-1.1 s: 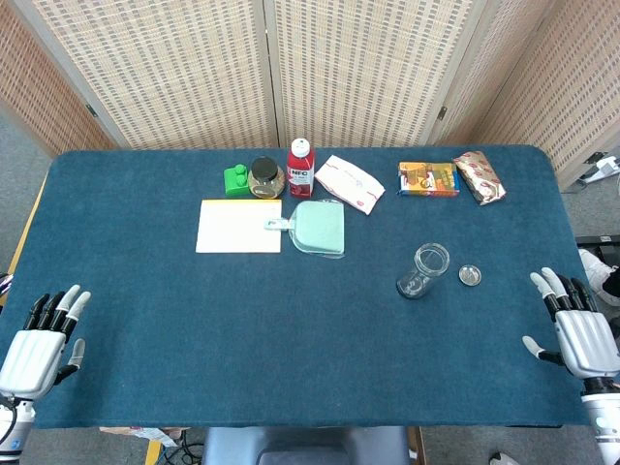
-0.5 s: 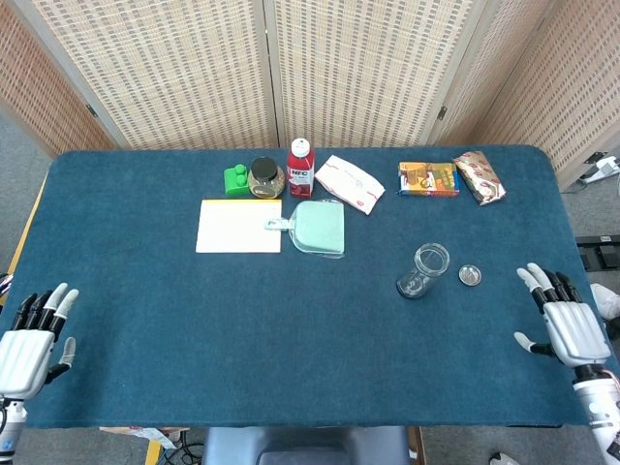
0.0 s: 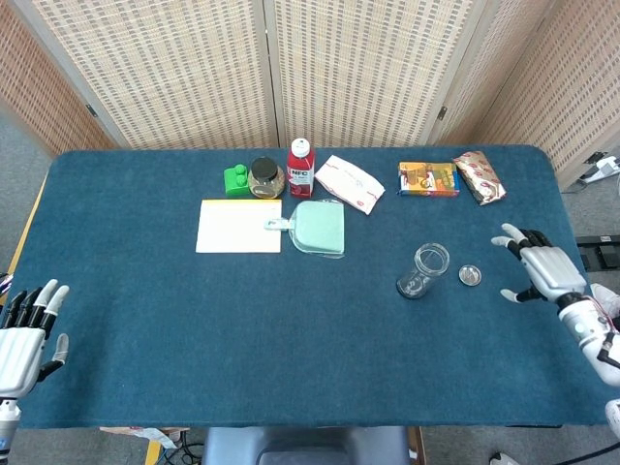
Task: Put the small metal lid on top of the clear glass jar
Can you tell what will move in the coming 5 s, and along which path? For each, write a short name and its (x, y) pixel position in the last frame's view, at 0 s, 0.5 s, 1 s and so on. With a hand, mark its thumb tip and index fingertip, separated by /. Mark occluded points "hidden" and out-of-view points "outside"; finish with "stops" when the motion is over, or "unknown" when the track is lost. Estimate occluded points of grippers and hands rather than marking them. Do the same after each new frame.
left robot hand: (64, 335)/(67, 287) (58, 333)/(59, 285) (56, 332)/(59, 285) (53, 332)/(55, 284) (50, 330)/(52, 283) (48, 329)/(49, 282) (46, 328)/(47, 281) (47, 327)/(48, 279) stops
right robot hand: (503, 292)/(492, 241) (483, 280)/(475, 245) (480, 282)/(472, 260) (475, 280)/(469, 268) (474, 279)/(469, 268) (475, 278)/(472, 269) (473, 278)/(469, 269) (471, 278)/(469, 270) (471, 277)/(473, 270) (468, 275)/(470, 269) (471, 271)/(473, 266)

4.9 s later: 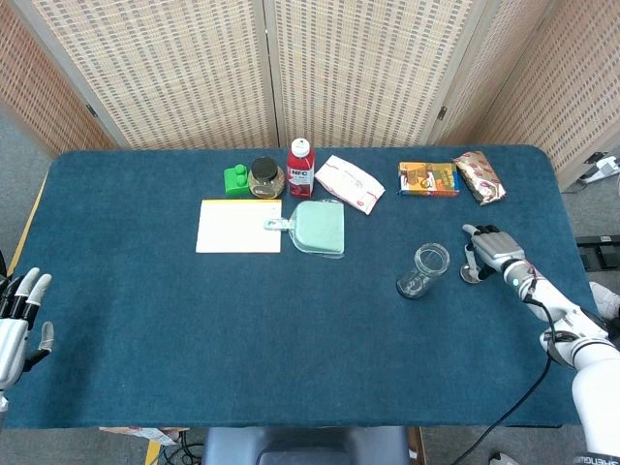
small metal lid: (472, 273) (472, 264) (470, 248) (459, 239) (443, 245) (434, 251) (433, 255) stops
left robot hand: (48, 324)/(49, 276) (46, 324)/(46, 276) (48, 324)/(49, 276) (47, 324)/(47, 276) (42, 325)/(43, 277) (39, 327)/(38, 278) (38, 327)/(37, 278) (38, 327)/(37, 278) (38, 327)/(37, 278) (46, 327)/(47, 279) (57, 326)/(60, 278)
right robot hand: (471, 273)/(473, 267) (472, 264)/(474, 259) (471, 249)/(473, 243) (459, 240)/(463, 235) (443, 246)/(446, 240) (433, 252)/(435, 246) (434, 257)/(436, 251) (437, 260)/(435, 248) (442, 261)/(429, 230) (470, 276)/(454, 213) (512, 323)/(503, 255)

